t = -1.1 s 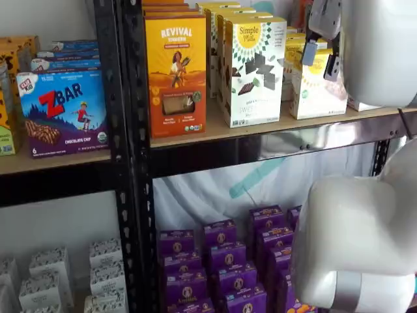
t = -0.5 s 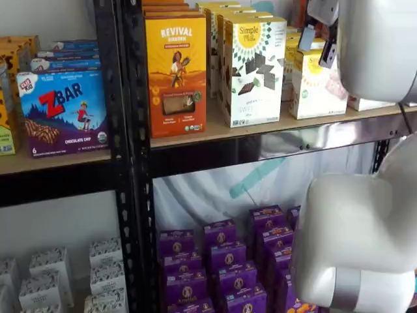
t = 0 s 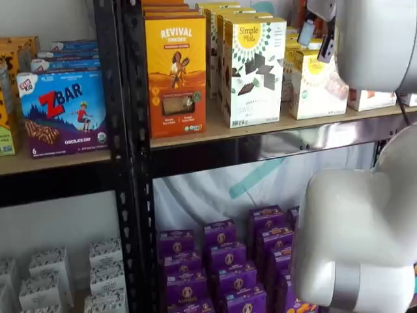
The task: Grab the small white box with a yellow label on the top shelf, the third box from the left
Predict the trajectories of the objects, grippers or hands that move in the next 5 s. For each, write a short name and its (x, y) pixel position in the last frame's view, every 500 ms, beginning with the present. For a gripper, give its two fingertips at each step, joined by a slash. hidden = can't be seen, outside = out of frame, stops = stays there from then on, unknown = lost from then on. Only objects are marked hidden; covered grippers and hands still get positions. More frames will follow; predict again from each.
robot gripper: (303, 44)/(323, 61) (300, 44)/(319, 62) (298, 44)/(316, 62) (301, 49)/(319, 64) (303, 52)/(322, 68) (305, 57)/(324, 74) (304, 60)/(321, 77) (304, 60)/(318, 76) (305, 62)/(317, 75) (308, 63)/(318, 74) (311, 62)/(321, 73)

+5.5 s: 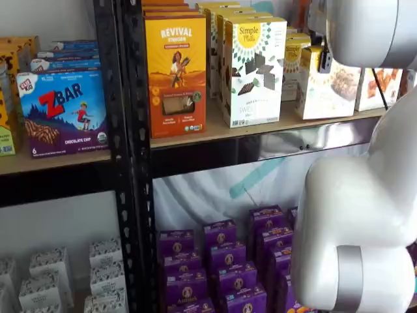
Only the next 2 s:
small white box with yellow label: (328, 83) (333, 80) (337, 81) (338, 87) (339, 93)
robot gripper: (314, 61)/(324, 72) (319, 57)/(330, 68) (323, 57)/(334, 68) (325, 63)/(335, 75) (326, 69)/(337, 81)

